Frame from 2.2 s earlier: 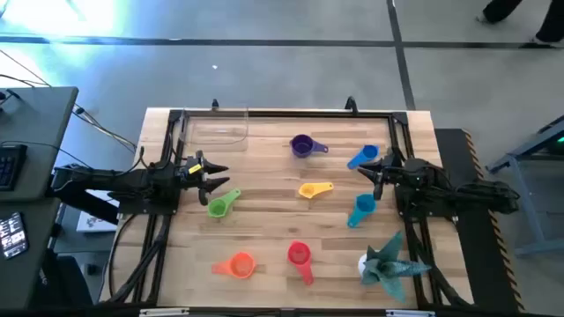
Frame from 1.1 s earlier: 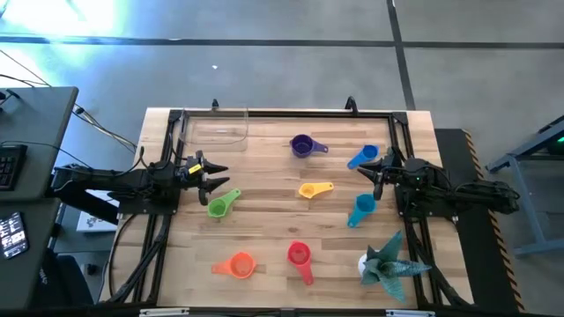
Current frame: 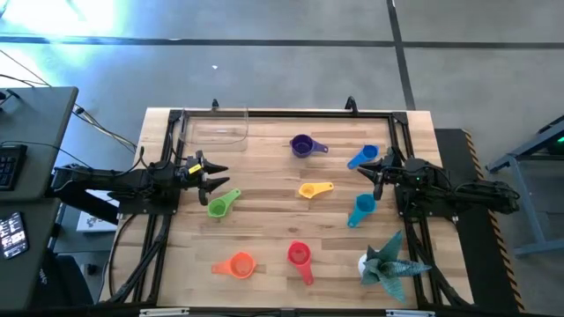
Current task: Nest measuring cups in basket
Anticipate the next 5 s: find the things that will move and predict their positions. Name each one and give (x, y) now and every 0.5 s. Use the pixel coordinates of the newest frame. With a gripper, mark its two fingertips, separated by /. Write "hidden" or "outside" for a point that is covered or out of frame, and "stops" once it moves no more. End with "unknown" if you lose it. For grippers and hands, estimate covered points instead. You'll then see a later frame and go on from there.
robot's left gripper: (228, 170)/(230, 179) (228, 170)/(230, 179) (228, 170)/(230, 179) (228, 168)/(229, 172) (220, 151)/(220, 154) (215, 136)/(215, 141) (239, 124)/(243, 132) (264, 116)/(269, 125) (285, 111)/(289, 121) (298, 117)/(300, 127) (302, 136)/(303, 146)
robot's right gripper: (357, 169)/(359, 166) (357, 169)/(359, 166) (357, 169)/(359, 166) (357, 169)/(359, 166) (357, 169)/(359, 166) (357, 167)/(358, 164) (361, 155)/(361, 152) (365, 151)/(365, 148) (366, 147)/(366, 145) (364, 149)/(364, 147) (361, 153)/(361, 151)

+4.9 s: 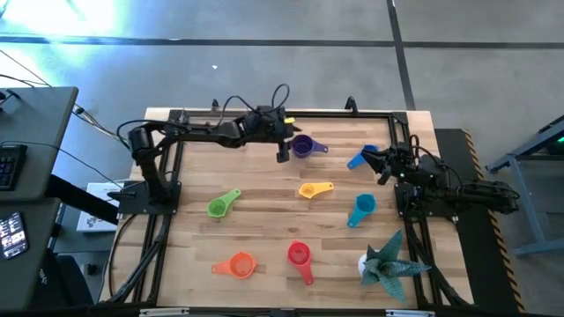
robot's left gripper: (302, 133)/(303, 143) (300, 142)/(300, 151) (295, 146)/(295, 155) (294, 146)/(294, 155) (304, 128)/(306, 138) (289, 139)/(291, 147) (270, 164)/(272, 173) (256, 199)/(258, 208) (243, 227)/(242, 238) (244, 239)/(242, 250) (249, 248)/(246, 258)
robot's right gripper: (361, 153)/(362, 151) (360, 154)/(361, 152) (360, 154)/(361, 152) (360, 153)/(361, 152) (361, 148)/(362, 146) (356, 152)/(357, 149) (355, 153)/(356, 151) (355, 155)/(355, 153) (354, 155)/(355, 153) (353, 160)/(353, 158) (352, 163)/(352, 162)

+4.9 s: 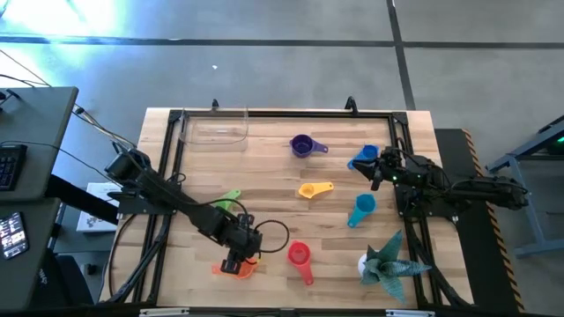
orange measuring cup: (236, 266) (238, 264) (240, 259) (244, 252) (256, 221) (259, 203) (261, 190) (262, 178) (262, 173) stops
robot's left gripper: (250, 247)/(246, 257) (249, 248)/(245, 258) (249, 249)/(248, 252) (254, 238)/(254, 238) (262, 209)/(262, 209) (261, 189)/(261, 189) (257, 176)/(257, 176) (255, 168)/(255, 168) (253, 161)/(254, 161) stops
robot's right gripper: (352, 163)/(352, 161) (352, 165)/(352, 163) (351, 165)/(352, 163) (353, 159)/(353, 157) (360, 142)/(360, 139) (349, 127)/(351, 124) (326, 125)/(327, 122) (312, 129)/(313, 126) (304, 136)/(307, 131) (305, 139)/(308, 134) (307, 140)/(308, 137)

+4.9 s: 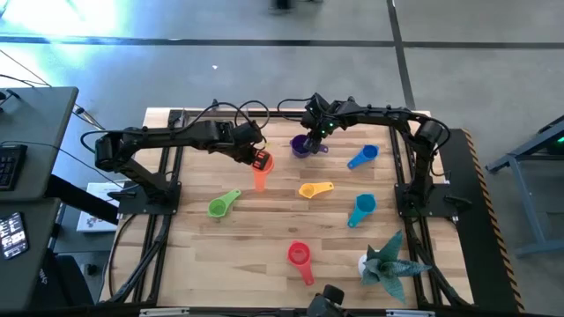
purple measuring cup: (307, 146) (308, 146) (304, 154) (281, 167) (274, 181) (273, 191) stops
orange measuring cup: (262, 169) (262, 168) (258, 166) (242, 163) (235, 162) (234, 163) (234, 163) (234, 163) (236, 162) (239, 163) (254, 172)
robot's left gripper: (254, 157)/(254, 158) (255, 157)/(255, 157) (250, 155)/(250, 155) (233, 151)/(233, 151) (230, 148)/(230, 148) (229, 149)/(229, 149) (229, 149)/(229, 149) (229, 149)/(229, 149) (229, 149)/(229, 149) (230, 153)/(230, 153) (243, 160)/(243, 160)
robot's right gripper: (306, 141)/(308, 137) (308, 138)/(308, 138) (304, 147)/(304, 147) (283, 158)/(283, 158) (279, 171)/(279, 171) (279, 185)/(279, 185) (279, 182)/(279, 182) (279, 183)/(282, 182) (282, 179)/(286, 178) (291, 148)/(295, 146) (314, 111)/(318, 108)

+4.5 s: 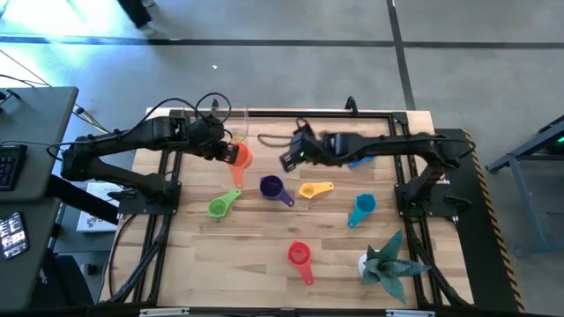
orange measuring cup: (239, 163) (254, 172) (269, 181) (278, 188) (276, 188) stops
robot's left gripper: (230, 153)/(230, 153) (243, 160)/(243, 160) (262, 176)/(262, 176) (263, 186)/(263, 186) (259, 185)/(260, 185) (259, 185)/(260, 185) (259, 187)/(262, 187) (258, 190)/(263, 189) (257, 175)/(261, 176) (245, 151)/(249, 154) (235, 140)/(239, 143)
robot's right gripper: (291, 148)/(295, 146) (314, 111)/(318, 108) (327, 105)/(331, 102) (328, 105)/(331, 102) (326, 107)/(330, 104) (327, 108)/(331, 105) (327, 108)/(331, 105) (328, 112)/(332, 109) (320, 148)/(323, 145) (304, 170)/(307, 168) (278, 195)/(281, 192)

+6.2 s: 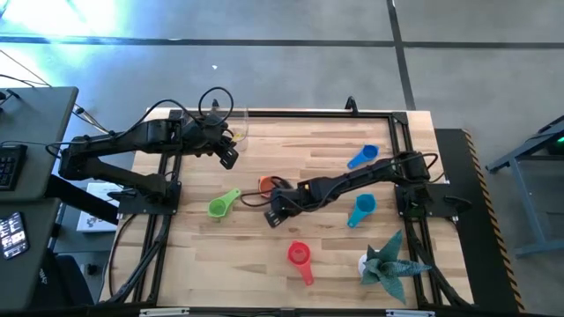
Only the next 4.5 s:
red measuring cup: (300, 261) (300, 261) (300, 261) (300, 261) (300, 261) (300, 261) (301, 261) (300, 256) (294, 240) (282, 209)
robot's left gripper: (232, 140)/(236, 143) (232, 140)/(235, 143) (232, 140)/(236, 143) (233, 142)/(236, 146) (235, 150)/(238, 154) (237, 171)/(240, 174) (236, 180)/(239, 183) stops
robot's right gripper: (275, 213)/(278, 211) (278, 207)/(282, 205) (283, 206)/(287, 204) (289, 221)/(293, 219) (300, 245)/(303, 241) (306, 245)/(309, 242) (306, 247)/(309, 244) (306, 246)/(307, 246) (295, 228)/(295, 228) (283, 188)/(283, 188)

